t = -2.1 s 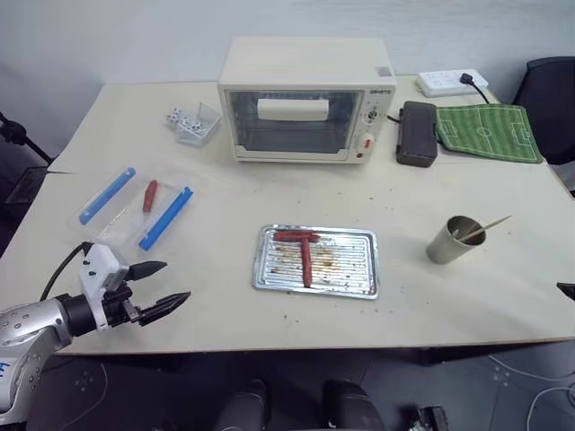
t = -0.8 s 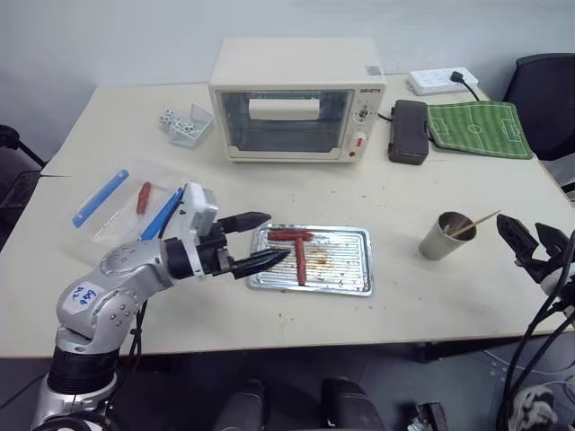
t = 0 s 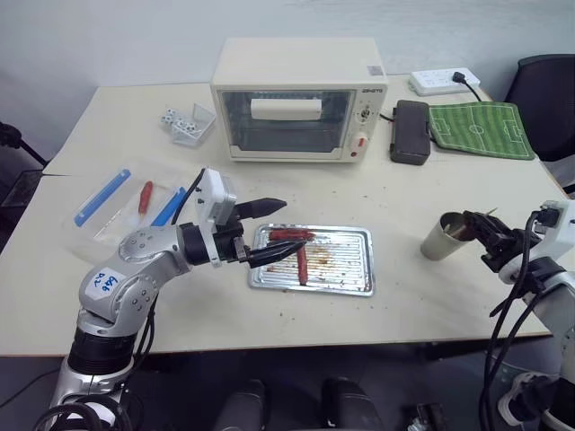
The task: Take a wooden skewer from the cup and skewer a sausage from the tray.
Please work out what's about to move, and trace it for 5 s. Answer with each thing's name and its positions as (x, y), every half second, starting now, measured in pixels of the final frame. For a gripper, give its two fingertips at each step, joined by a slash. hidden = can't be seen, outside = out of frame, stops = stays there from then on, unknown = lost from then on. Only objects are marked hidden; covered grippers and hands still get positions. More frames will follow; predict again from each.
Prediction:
wooden skewer: (469, 224) (475, 213) (457, 181) (393, 153) (341, 146) (341, 140) (347, 143) (353, 144) (356, 136) (289, 154) (243, 171)
wooden skewer: (444, 233) (445, 228) (452, 228) (456, 239) hidden hidden hidden hidden (456, 235) stops
clear plastic box with blue clips: (131, 214) (131, 213) (129, 213) (124, 213) (119, 214) stops
short red sausage: (146, 197) (145, 198) (143, 197) (139, 197) (135, 198) (134, 198) (134, 198) (135, 198) (135, 198) hidden hidden
left gripper: (287, 203)/(306, 242) (293, 198)/(314, 237) (307, 190)/(328, 230) (320, 173)/(342, 211) (322, 151)/(344, 179) (329, 152)/(341, 164) (332, 151)/(340, 160) (334, 151)/(337, 156) (323, 153)/(325, 157) (263, 163)/(265, 168) (220, 177)/(222, 182)
right gripper: (464, 214)/(470, 212) (482, 199)/(485, 196) (480, 150)/(483, 146) (429, 110)/(433, 105) (375, 112)/(378, 108) (377, 106)/(380, 101) (381, 109)/(384, 103) (389, 113)/(390, 103) (409, 124)/(406, 91) (353, 199)/(357, 177) (288, 263)/(312, 250)

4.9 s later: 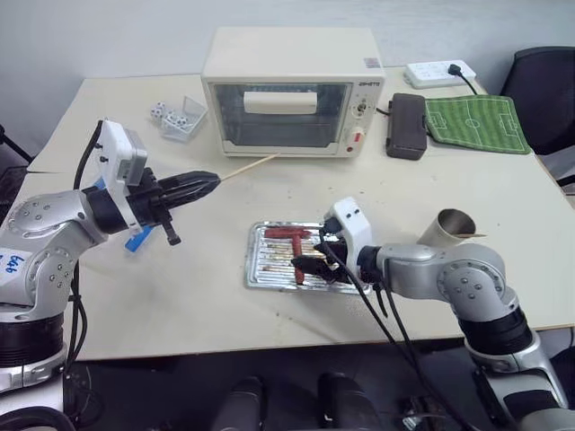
wooden skewer: (243, 170) (247, 167) (252, 163) (256, 159) (268, 179) (274, 229) (286, 253) (290, 255) stops
wooden skewer: (458, 237) (452, 234) (447, 232) (446, 231) (448, 233) hidden hidden hidden hidden hidden hidden
red sausage: (298, 260) (295, 260) (294, 260) (297, 261) (332, 272) (384, 274) (378, 270) (370, 271) (370, 279) (378, 277) (373, 275)
metal tray: (308, 258) (303, 259) (300, 261) (293, 268) (296, 268) stops
clear plastic box with blue clips: (121, 211) (114, 214) (110, 216) (109, 217) (112, 215) (111, 215) (113, 214) stops
left gripper: (218, 176)/(220, 181) (223, 174)/(225, 179) (227, 170)/(229, 176) (230, 167)/(232, 172) (246, 182)/(247, 188) (245, 224)/(245, 230) (258, 245)/(257, 250) (262, 247)/(261, 252) stops
right gripper: (291, 261)/(314, 247) (286, 262)/(305, 250) (283, 262)/(296, 251) (287, 262)/(294, 254) (313, 272)/(317, 263) (363, 277)/(366, 262) (356, 273)/(359, 259) (349, 274)/(351, 259) (348, 282)/(351, 266) (356, 280)/(359, 264) (352, 278)/(355, 262)

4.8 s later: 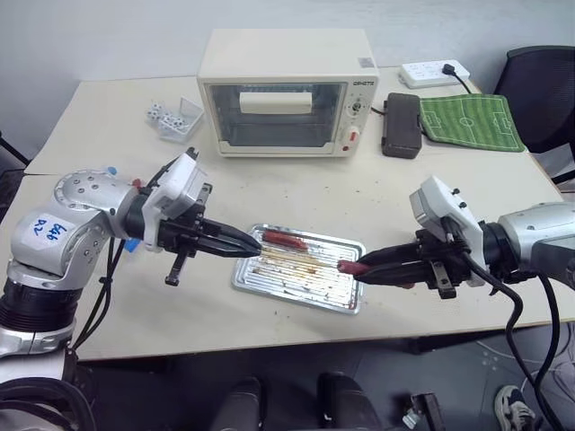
wooden skewer: (290, 258) (293, 255) (295, 251) (291, 249) (291, 250) (293, 251) (303, 252) (314, 253) (295, 242) (173, 204) (114, 191)
red sausage: (376, 275) (370, 276) (364, 278) (372, 283) (376, 275) (373, 268) (367, 265) (361, 262) (329, 242) (194, 191) (128, 171)
clear plastic box with blue clips: (117, 212) (117, 212) (117, 212) (119, 212) (118, 212) (119, 212) (118, 212) (117, 212) (115, 212) (120, 210) (90, 206)
short red sausage: (134, 195) hidden hidden hidden hidden hidden hidden hidden (132, 196) (136, 194) (95, 198)
left gripper: (262, 247)/(261, 252) (264, 243)/(263, 249) (265, 240)/(264, 246) (262, 237)/(261, 243) (262, 237)/(261, 243) (263, 240)/(261, 246) (274, 241)/(273, 247) (285, 242)/(284, 248) (266, 236)/(265, 242) (149, 215)/(151, 220) (100, 202)/(104, 205)
right gripper: (354, 277)/(357, 261) (348, 279)/(351, 263) (343, 281)/(346, 265) (349, 286)/(353, 269) (353, 277)/(357, 261) (350, 270)/(354, 255) (340, 271)/(343, 252) (330, 272)/(332, 249) (336, 257)/(339, 224) (349, 232)/(354, 189) (346, 219)/(353, 177)

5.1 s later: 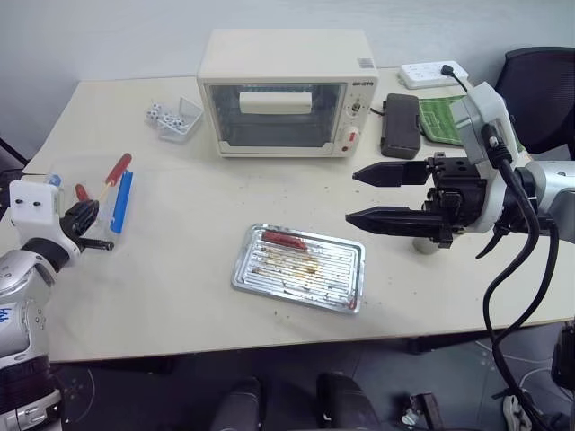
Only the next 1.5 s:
wooden skewer: (106, 189) (79, 203) (81, 215) (91, 220)
red sausage: (119, 169) (86, 186) (94, 196) (107, 198)
left gripper: (94, 200)/(99, 203) (69, 218)/(74, 220) (41, 233)/(69, 235) (16, 256)/(57, 260)
right gripper: (345, 217)/(352, 176) (351, 218)/(358, 178) (367, 214)/(375, 173) (383, 207)/(393, 168)

